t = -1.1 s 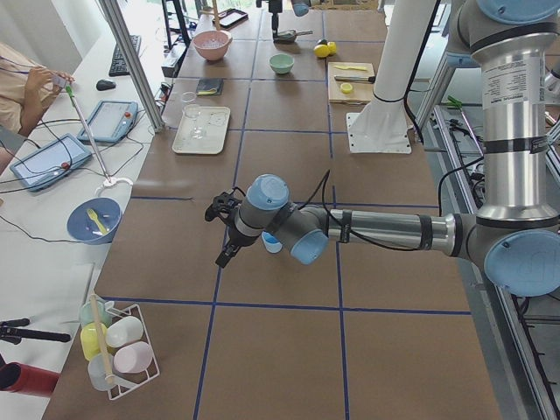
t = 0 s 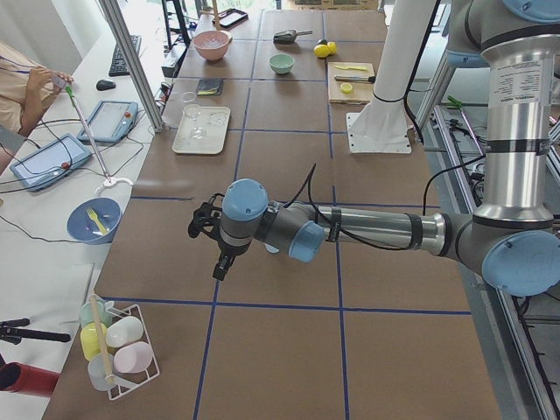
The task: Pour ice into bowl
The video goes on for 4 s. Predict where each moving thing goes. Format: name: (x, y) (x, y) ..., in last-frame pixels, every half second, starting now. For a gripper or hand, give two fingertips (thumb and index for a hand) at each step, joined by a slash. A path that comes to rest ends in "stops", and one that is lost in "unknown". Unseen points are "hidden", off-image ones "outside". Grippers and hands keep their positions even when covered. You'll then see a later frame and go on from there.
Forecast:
hand on the left: (46, 69)/(53, 74) (45, 68)/(51, 73) (43, 68)/(49, 74) (36, 71)/(43, 77) (31, 74)/(39, 81) (45, 87)/(52, 92) (53, 95)/(59, 99) stops
hand on the right: (65, 76)/(73, 81) (64, 75)/(72, 81) (60, 75)/(67, 82) (50, 77)/(53, 84) (41, 79)/(40, 87) (44, 78)/(43, 85) (45, 78)/(43, 85) (42, 79)/(40, 84) (40, 80)/(37, 84)
robot's left gripper: (222, 274)/(236, 246) (234, 284)/(247, 256) (253, 291)/(267, 264) (277, 303)/(286, 273) (272, 300)/(280, 271) (264, 302)/(272, 271) (253, 292)/(261, 262) (251, 292)/(259, 261) (249, 287)/(257, 256)

